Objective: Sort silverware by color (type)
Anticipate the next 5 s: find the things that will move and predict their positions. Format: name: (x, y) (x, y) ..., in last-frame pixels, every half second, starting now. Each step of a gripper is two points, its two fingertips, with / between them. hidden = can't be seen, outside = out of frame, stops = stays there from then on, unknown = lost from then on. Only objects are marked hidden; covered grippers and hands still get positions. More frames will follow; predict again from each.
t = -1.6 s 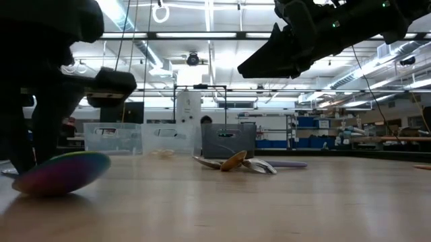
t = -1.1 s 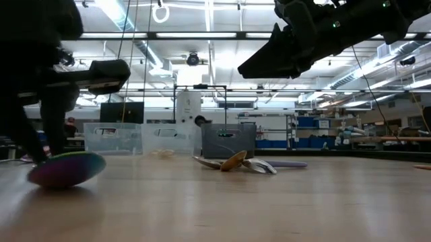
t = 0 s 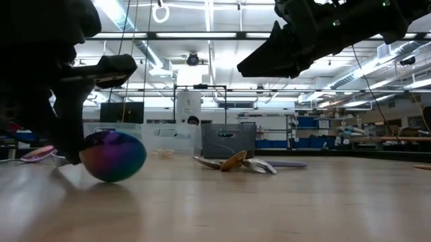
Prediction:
iridescent rainbow spoon: (102, 157) (110, 156) (118, 154) (126, 153) (137, 149) (144, 145) (175, 122) (206, 91) (222, 95) (229, 114) (233, 125)
robot's left gripper: (80, 164)/(77, 165) (90, 158)/(90, 158) (100, 157)/(100, 157) (110, 156)/(110, 156) (124, 153)/(124, 153) (135, 147)/(134, 148) (145, 99)/(139, 101) (143, 78)/(142, 78) (159, 65)/(158, 64) (153, 68)/(151, 67) (144, 62)/(142, 61)
robot's right gripper: (238, 69)/(242, 75) (237, 65)/(240, 73) (229, 64)/(230, 74) (190, 102)/(192, 106) (175, 130)/(179, 131) (184, 145)/(184, 145) (203, 130)/(203, 130) (228, 79)/(228, 79) (233, 99)/(233, 99) (238, 113)/(239, 113) (241, 122)/(242, 122)

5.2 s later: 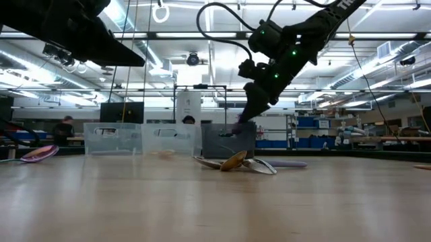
robot's right gripper: (240, 121)/(241, 121) (237, 108)/(240, 109) (232, 82)/(235, 84) (246, 79)/(248, 83) (254, 76)/(256, 80) (247, 114)/(247, 116) (240, 116)/(239, 117) (234, 123)/(232, 123) (230, 127)/(224, 123) (232, 169)/(223, 156) (229, 168)/(224, 159)

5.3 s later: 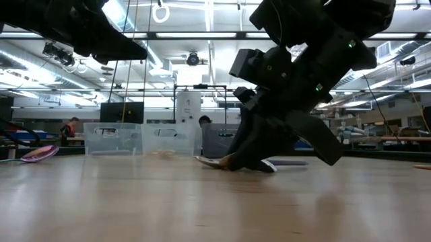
brown wooden spoon: (231, 161) (226, 152) (220, 116) (201, 84) (184, 60) (175, 51) (171, 49) (173, 46) (174, 39) (178, 18) (181, 13)
robot's left gripper: (146, 56)/(145, 53) (147, 50)/(146, 46) (149, 48)/(147, 45) (151, 57)/(147, 53) (174, 81)/(171, 89) (174, 87)/(172, 93) (174, 91)/(173, 92) (175, 88)/(174, 89) (182, 75)/(182, 76) (188, 61)/(188, 62) (192, 54)/(192, 54)
robot's right gripper: (230, 168)/(227, 163) (226, 156)/(225, 154) (220, 105)/(220, 104) (197, 65)/(197, 65) (180, 25)/(180, 26) (172, 13)/(173, 15) (167, 5)/(169, 9) outside (202, 36)/(205, 40) (183, 22)/(187, 23) (176, 1)/(179, 3)

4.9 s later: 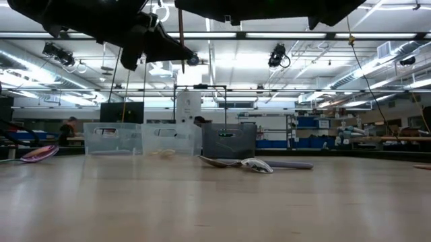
brown wooden spoon: (181, 13) (182, 11) (182, 12) (182, 22) (184, 44) (185, 43) (162, 63) (173, 88) (172, 113) (172, 121) (168, 139)
robot's left gripper: (191, 54)/(191, 55) (194, 51)/(194, 52) (193, 51)/(194, 52) (173, 48)/(174, 50) (133, 53)/(130, 50) (133, 54)/(129, 52) (134, 56)/(130, 53) (120, 40)/(116, 33) (121, 44)/(118, 39) (120, 50)/(117, 45) (120, 50)/(117, 45)
robot's right gripper: (177, 3)/(180, 5) (176, 5)/(178, 7) (178, 9)/(178, 9) (178, 19)/(178, 19) (180, 42)/(181, 42) (182, 42)/(182, 42) (160, 62)/(160, 61) (171, 82)/(171, 82) (168, 115)/(168, 114) (168, 124)/(168, 124) (174, 129)/(171, 126)

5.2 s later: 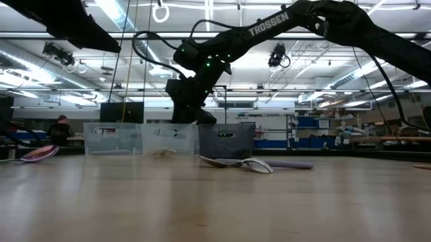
silver spoon with lavender handle: (256, 163) (256, 163) (256, 163) (256, 163) (256, 163) (256, 163) (256, 163) (256, 163) (256, 163) (256, 157) (257, 149)
robot's left gripper: (120, 49)/(117, 45) (121, 48)/(117, 46) (121, 48)/(117, 46) (121, 48)/(117, 46) (121, 48)/(117, 46) (122, 45)/(119, 42) (129, 28)/(127, 20) (129, 27)/(128, 18) (129, 26)/(127, 16) (129, 26)/(127, 15) (130, 30)/(128, 20)
robot's right gripper: (175, 130)/(171, 125) (175, 104)/(173, 100) (163, 58)/(164, 59) (175, 79)/(174, 80) (184, 95)/(183, 96) (226, 123)/(223, 121) (268, 148)/(264, 146) (261, 154)/(257, 151) (269, 167)/(265, 164) (274, 171)/(272, 170) (272, 153)/(270, 153)

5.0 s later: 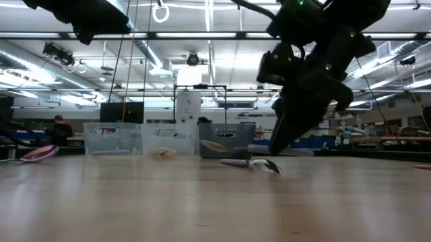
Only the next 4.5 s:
silver spoon with lavender handle: (257, 149) (249, 137) (233, 107) (217, 76) (207, 58) hidden hidden hidden hidden hidden
robot's left gripper: (130, 30)/(128, 20) (158, 71)/(157, 71) (192, 86)/(194, 93) (195, 79)/(199, 78) (196, 63)/(201, 56) (222, 20)/(226, 9) (225, 5)/outside (225, 4)/outside (225, 7)/(227, 1) (211, 7)/(213, 1)
robot's right gripper: (272, 153)/(270, 153) (260, 139)/(260, 140) (245, 131)/(245, 133) (231, 102)/(233, 104) (205, 32)/(206, 36) outside outside outside outside outside

